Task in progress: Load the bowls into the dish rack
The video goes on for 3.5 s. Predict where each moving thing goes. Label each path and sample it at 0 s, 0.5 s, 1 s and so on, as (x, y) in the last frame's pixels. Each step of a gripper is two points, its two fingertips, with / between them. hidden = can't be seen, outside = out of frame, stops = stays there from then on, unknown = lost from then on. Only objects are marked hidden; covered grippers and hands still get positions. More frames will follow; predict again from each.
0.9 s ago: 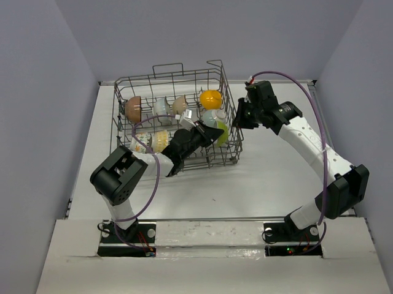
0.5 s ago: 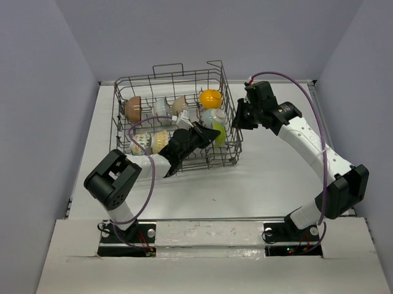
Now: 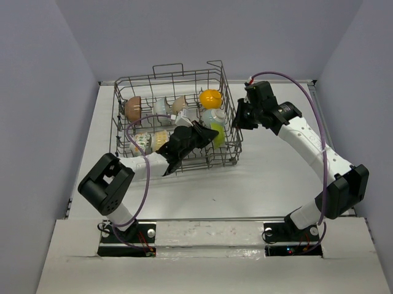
robot's left gripper: (216, 132)/(216, 131) (214, 131)/(215, 130) (208, 130)/(212, 128) (202, 135)/(206, 133) (202, 135)/(208, 134) (201, 119)/(213, 117) (179, 106)/(198, 103) (140, 106)/(165, 102)
robot's right gripper: (234, 125)/(235, 125) (234, 125)/(235, 125) (234, 125)/(234, 125) (233, 125)/(233, 125) (232, 125)/(233, 126) (222, 120)/(239, 122) (242, 113)/(264, 116) (271, 108)/(295, 112)

